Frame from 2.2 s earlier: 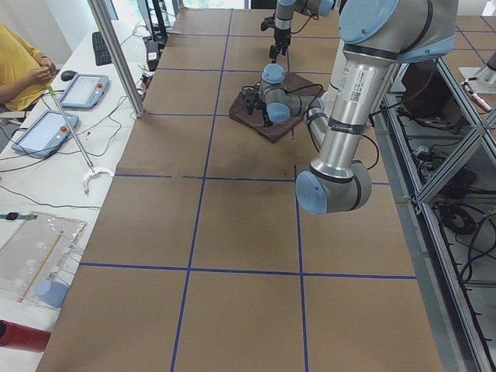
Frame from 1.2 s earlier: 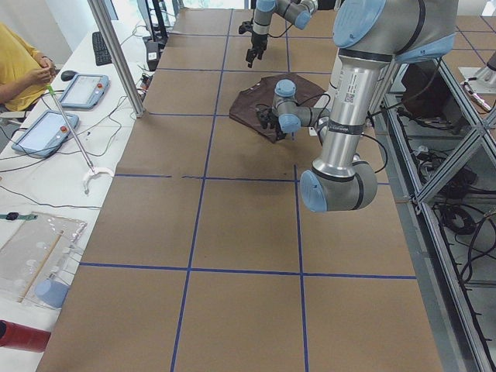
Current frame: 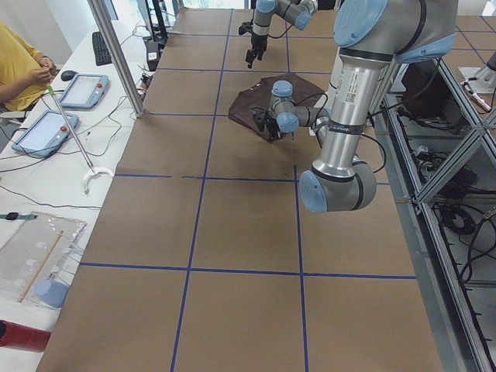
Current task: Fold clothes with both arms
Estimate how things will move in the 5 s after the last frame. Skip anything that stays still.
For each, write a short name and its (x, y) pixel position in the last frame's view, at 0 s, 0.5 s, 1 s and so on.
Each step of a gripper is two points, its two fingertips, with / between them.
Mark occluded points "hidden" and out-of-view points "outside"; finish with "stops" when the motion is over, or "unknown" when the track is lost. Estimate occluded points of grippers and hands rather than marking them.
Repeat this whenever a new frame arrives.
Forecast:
dark brown shirt: (275, 106) (265, 111) (255, 115) (239, 118) (228, 120) stops
robot's left gripper: (270, 140)/(270, 140) (256, 139)/(255, 139) (216, 133)/(216, 132) (183, 132)/(183, 131) (180, 130)/(178, 121) (191, 124)/(189, 114) (202, 123)/(200, 114) stops
robot's right gripper: (250, 68)/(259, 61) (250, 68)/(259, 61) (251, 68)/(259, 61) (251, 69)/(260, 61) (255, 75)/(264, 69) (259, 94)/(268, 87) (264, 102)/(272, 95) (269, 105)/(277, 98) (272, 106)/(278, 100) (273, 105)/(276, 102) (274, 104)/(274, 104)

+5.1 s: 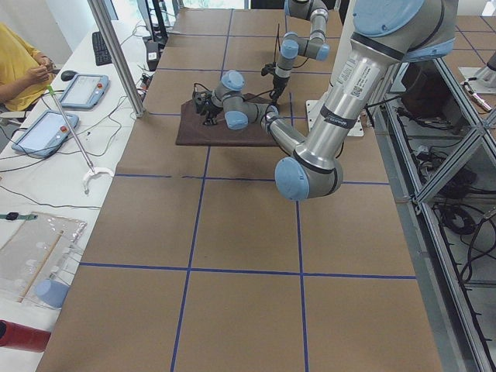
robot's left gripper: (204, 124)/(202, 115) (204, 124)/(202, 115) (204, 124)/(202, 115) (204, 124)/(202, 115) (204, 124)/(202, 115) (204, 124)/(202, 115) (213, 124)/(211, 115) (241, 125)/(238, 117) (265, 137)/(261, 129) (278, 144)/(273, 136) (282, 145)/(277, 138)
robot's right gripper: (274, 104)/(274, 104) (274, 104)/(276, 103) (273, 105)/(277, 101) (273, 105)/(277, 102) (274, 105)/(275, 103) (274, 103)/(274, 103) (275, 98)/(275, 98) (277, 93)/(277, 93) stops

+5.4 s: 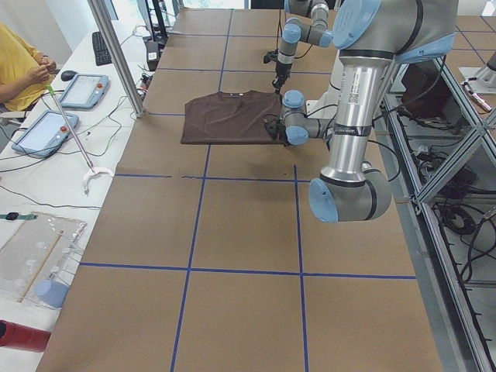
dark brown shirt: (233, 118) (233, 118) (233, 118) (238, 117) (245, 116) (247, 116) (240, 117) (236, 118) stops
robot's left gripper: (287, 146)/(282, 139) (288, 145)/(284, 139) (283, 142)/(282, 141) (280, 136)/(280, 136) (293, 108)/(293, 108) (280, 106)/(280, 106) (254, 106)/(254, 106) (226, 118)/(226, 118) (198, 128)/(196, 116) stops
robot's right gripper: (278, 93)/(278, 93) (278, 93)/(278, 93) (278, 93)/(278, 93) (278, 93)/(278, 93) (287, 79)/(287, 79) (271, 74)/(271, 74) (246, 80)/(246, 80) (228, 90)/(228, 90) (200, 94)/(206, 90) (193, 88)/(204, 81) (190, 83)/(200, 77)

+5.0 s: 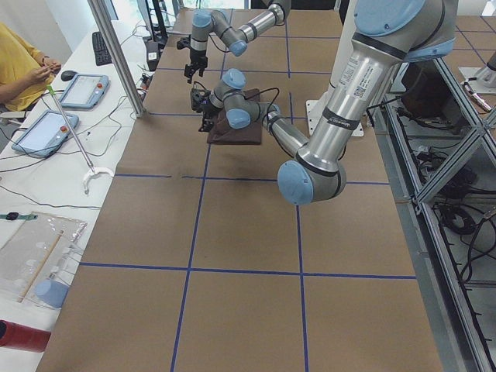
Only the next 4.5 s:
robot's left gripper: (200, 131)/(198, 113) (203, 136)/(201, 119) (193, 157)/(198, 141) (173, 192)/(186, 174) (179, 230)/(192, 207) (194, 248)/(204, 223) (200, 258)/(213, 234) (198, 259)/(212, 235) (200, 262)/(213, 238) (204, 268)/(214, 241)
robot's right gripper: (190, 83)/(201, 77) (191, 80)/(201, 74) (201, 67)/(207, 60) (211, 36)/(214, 30) (226, 20)/(226, 14) (237, 19)/(237, 12) (243, 18)/(242, 11) stops

